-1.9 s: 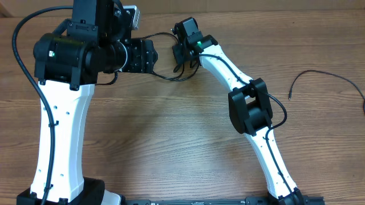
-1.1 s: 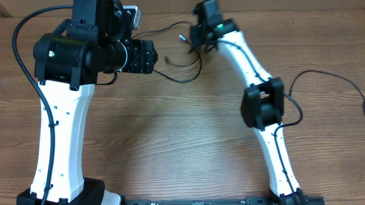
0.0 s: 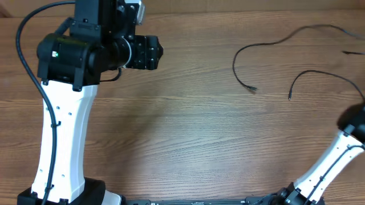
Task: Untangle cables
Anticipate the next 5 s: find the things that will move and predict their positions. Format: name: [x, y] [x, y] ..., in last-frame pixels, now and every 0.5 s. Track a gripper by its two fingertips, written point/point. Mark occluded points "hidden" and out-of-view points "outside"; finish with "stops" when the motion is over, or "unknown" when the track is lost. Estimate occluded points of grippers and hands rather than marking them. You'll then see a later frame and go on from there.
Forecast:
black cable with silver plug: [294, 48] [308, 57] [308, 57] [308, 57] [308, 57] [308, 57] [311, 56] [321, 55] [327, 55] stops
robot's left gripper: [138, 50]/[163, 52] [147, 50]/[172, 53] [145, 50]/[171, 53] [145, 53]/[170, 56] [145, 54]/[170, 56] [145, 54]/[170, 56] [145, 56]/[170, 58] [146, 56]/[171, 58] [147, 54]/[172, 56] [153, 48]/[178, 51] [131, 41]/[166, 46]
robot's right gripper: outside outside [276, 15]/[294, 18] [219, 49]/[232, 48] [222, 65]/[229, 65] [224, 68]/[226, 68] [241, 64]/[242, 65] [281, 65]/[282, 65] [330, 64]/[330, 64] [327, 63]/[335, 66] outside

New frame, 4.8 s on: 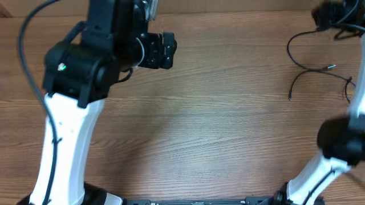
robot's left gripper: [141, 40]/[175, 44] [106, 53]/[141, 57] [67, 89]/[103, 87] [68, 79]/[116, 77] [70, 78]/[118, 76] [77, 75]/[124, 73] [74, 22]/[123, 15] [63, 29]/[106, 21] [53, 73]/[92, 67] [53, 113]/[84, 100] [53, 125]/[79, 109]
robot's right gripper: [313, 6]/[333, 8] [267, 23]/[289, 19] [278, 70]/[311, 65] [272, 66]/[319, 62] stops

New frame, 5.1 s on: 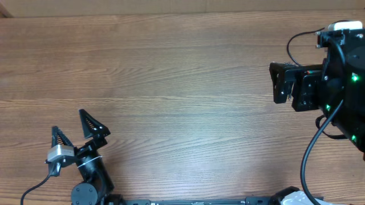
robot's left gripper: [56, 126]/[82, 110] [66, 130]/[91, 113] [76, 131]/[102, 116] [86, 125]/[115, 116] [93, 121]/[124, 118] stops
robot's right gripper: [273, 67]/[320, 64] [273, 67]/[320, 64] [273, 67]/[320, 63] [273, 67]/[320, 63] [273, 67]/[320, 64] [273, 67]/[320, 63] [273, 67]/[320, 63] [265, 55]/[311, 51] [256, 37]/[299, 31] [274, 70]/[312, 67] [276, 96]/[312, 93]

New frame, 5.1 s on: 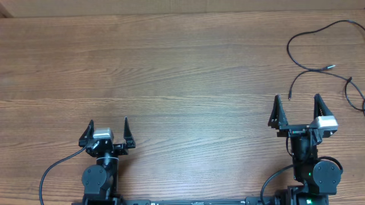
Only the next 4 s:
robot's right gripper: [278, 97]/[313, 94] [280, 105]/[315, 103] [276, 109]/[310, 107] [269, 114]/[300, 113] [268, 114]/[299, 113] [268, 114]/[298, 113] [264, 115]/[295, 112] stops

